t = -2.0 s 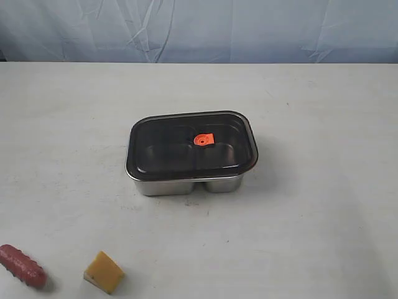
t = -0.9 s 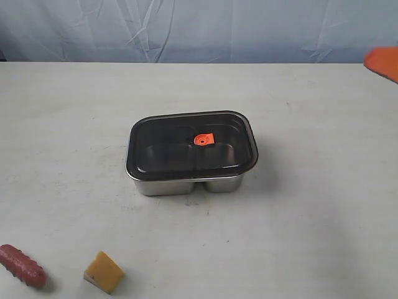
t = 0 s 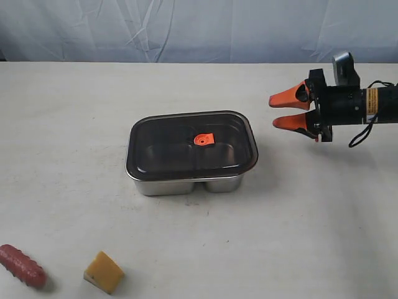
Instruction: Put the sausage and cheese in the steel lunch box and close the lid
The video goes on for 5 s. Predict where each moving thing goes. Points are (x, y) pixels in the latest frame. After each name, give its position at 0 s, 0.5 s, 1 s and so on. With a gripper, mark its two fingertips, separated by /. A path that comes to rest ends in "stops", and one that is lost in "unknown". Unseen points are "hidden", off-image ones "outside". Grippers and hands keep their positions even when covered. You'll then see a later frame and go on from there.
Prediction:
dark translucent lid with orange valve: (192, 146) (192, 146) (192, 146) (192, 146) (190, 145) (198, 110) (248, 9) (324, 62) (361, 117) (322, 181) (290, 222)
robot's right gripper: (265, 102)/(272, 123) (238, 123)/(247, 141) (239, 127)/(244, 138) (240, 133)/(244, 141) (242, 135)/(243, 138) (252, 96)/(253, 98) outside outside (355, 130)/(358, 128) (279, 226)/(279, 225) (242, 271)/(245, 269)

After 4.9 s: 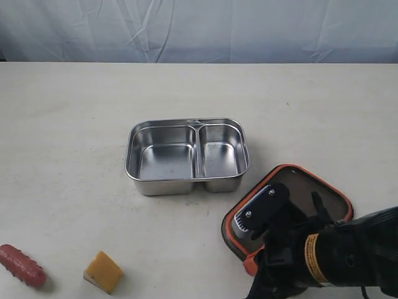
dark translucent lid with orange valve: (289, 221) (296, 225) (301, 227) stops
red sausage: (22, 266) (22, 266) (22, 266) (22, 266) (22, 266) (22, 268) (22, 268) (18, 276) (31, 210) (101, 152) (140, 135)
robot's right gripper: (243, 270)/(244, 269) (209, 276)/(237, 253) (131, 224)/(161, 195) (57, 225)/(86, 194) outside/(19, 230) outside/(19, 256) outside/(20, 263) outside/(15, 271) (18, 220)/(37, 203) (74, 125)/(93, 117) (152, 152)/(168, 145)

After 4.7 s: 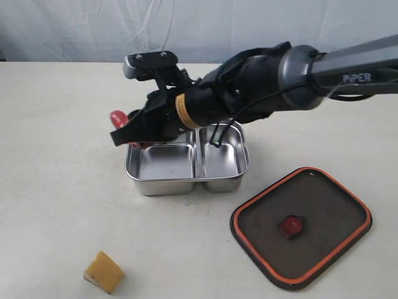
red sausage: (129, 129) (147, 139) (166, 148) (180, 156) hidden hidden (180, 157) stops
robot's right gripper: (115, 139)/(132, 132) (152, 153)/(170, 146) (132, 139)/(158, 129) (68, 262)/(92, 232) (167, 106)/(185, 91) (137, 249)/(155, 223) (64, 292)/(99, 246) outside/(104, 255) (77, 276)/(106, 236) (83, 274)/(102, 249) (104, 212)/(124, 191)

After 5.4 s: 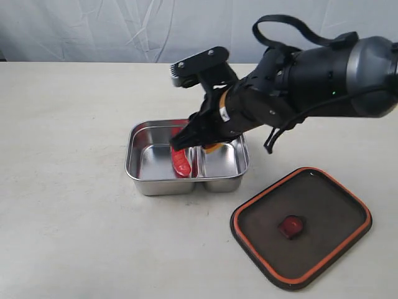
dark translucent lid with orange valve: (301, 227) (301, 227) (301, 227) (301, 227) (301, 227) (296, 219) (295, 214) (306, 222) (317, 230) (318, 220) (317, 205)
yellow cheese wedge: (211, 140) (217, 149) (221, 156) stops
robot's right gripper: (193, 133)/(213, 122) (216, 125)/(241, 115) (262, 126)/(288, 115) (327, 175)/(357, 171) (338, 235)/(373, 239) (331, 231)/(364, 238) (335, 198)/(367, 205) (329, 210)/(358, 216) (365, 218)/(367, 219) (359, 185)/(361, 185) (354, 167)/(355, 167)

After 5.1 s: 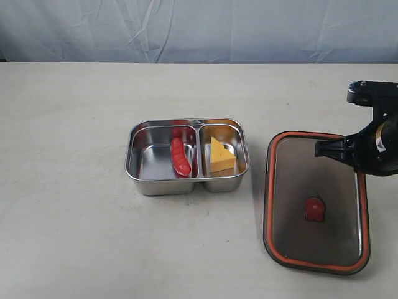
dark translucent lid with orange valve: (317, 202) (318, 177) (307, 154) (277, 137) (258, 134) (249, 128) (243, 125) (230, 125) (202, 101) (170, 71) (182, 73)
robot's left gripper: outside outside (47, 130)/(47, 130) (112, 109)/(117, 100) (183, 109)/(194, 112) (183, 111)/(194, 115) (193, 113)/(204, 119) (211, 114)/(216, 117) (206, 108)/(211, 111) (155, 59)/(162, 64) (162, 66)/(166, 75)
robot's right gripper: (353, 163)/(354, 164) (362, 140)/(364, 140) (358, 109)/(360, 109) (317, 94)/(318, 94) (304, 92)/(305, 92) (295, 89)/(296, 89) (290, 86)/(292, 86) (275, 90)/(277, 90) (269, 80)/(294, 82) (389, 39)/outside outside

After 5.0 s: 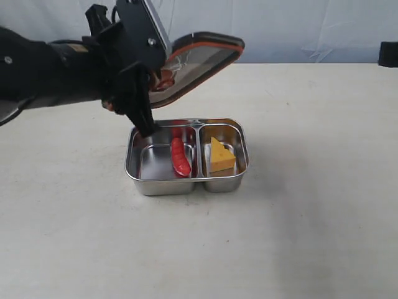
dark translucent lid with orange valve: (182, 73) (176, 107) (173, 130) (173, 138) (173, 146) (174, 153) (175, 154) (174, 154) (173, 155) stops
robot's left gripper: (162, 66)/(166, 75) (160, 97)/(162, 107) (174, 127)/(175, 136) (176, 139)/(176, 149) (179, 150)/(178, 178) (175, 147)/(176, 183) (170, 140)/(173, 178) (159, 136)/(165, 174) (148, 143)/(157, 180) (140, 147)/(153, 183) (135, 150)/(150, 185)
robot's right gripper: outside outside outside outside outside outside (397, 58)/outside (396, 59)/outside stops

